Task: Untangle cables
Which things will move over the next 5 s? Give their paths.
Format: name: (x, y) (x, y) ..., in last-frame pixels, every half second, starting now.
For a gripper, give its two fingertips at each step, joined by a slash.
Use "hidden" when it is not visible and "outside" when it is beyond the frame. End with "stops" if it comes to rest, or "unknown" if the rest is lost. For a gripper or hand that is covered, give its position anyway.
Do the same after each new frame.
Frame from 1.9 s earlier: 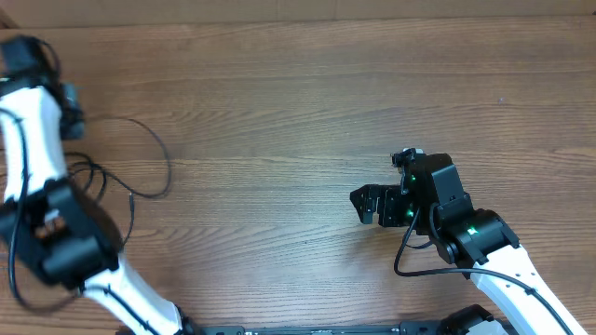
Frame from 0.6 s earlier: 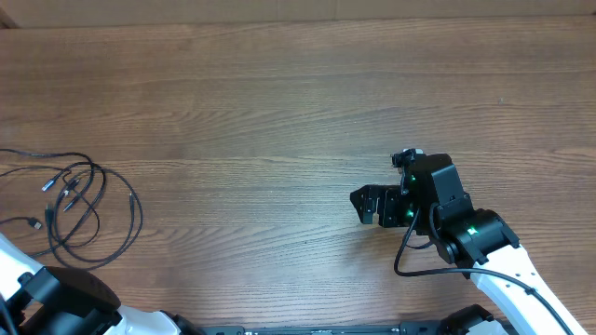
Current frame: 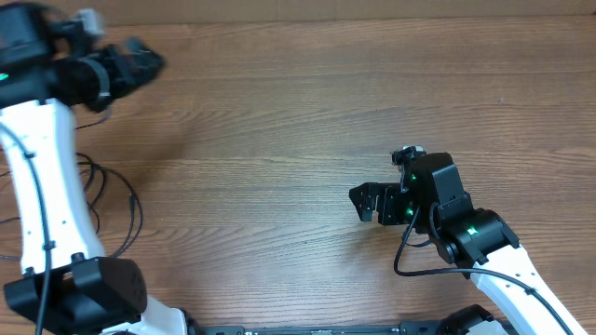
left gripper: (160, 63)/(134, 42) (228, 125)/(223, 95) (245, 169)/(247, 136) (232, 194)/(212, 179) (220, 207)/(178, 203) (218, 211)/(173, 207) stops
right gripper: (362, 220)/(350, 193) (358, 212)/(356, 183) (392, 188)/(389, 160) (418, 182)/(450, 173) (423, 189)/(481, 192) (423, 192)/(481, 195) (432, 196)/(490, 198) (430, 197)/(487, 193) (424, 188)/(480, 179) (418, 184)/(472, 172) (407, 193)/(461, 181)

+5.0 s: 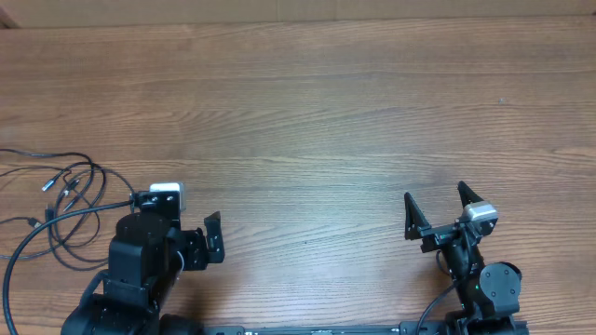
left gripper: (218, 211)/(173, 207) (218, 211)/(173, 207) (218, 211)/(173, 207) (208, 228)/(162, 224) (200, 226)/(151, 225) (213, 204)/(159, 208) (209, 186)/(148, 181) (223, 195)/(168, 190) stops

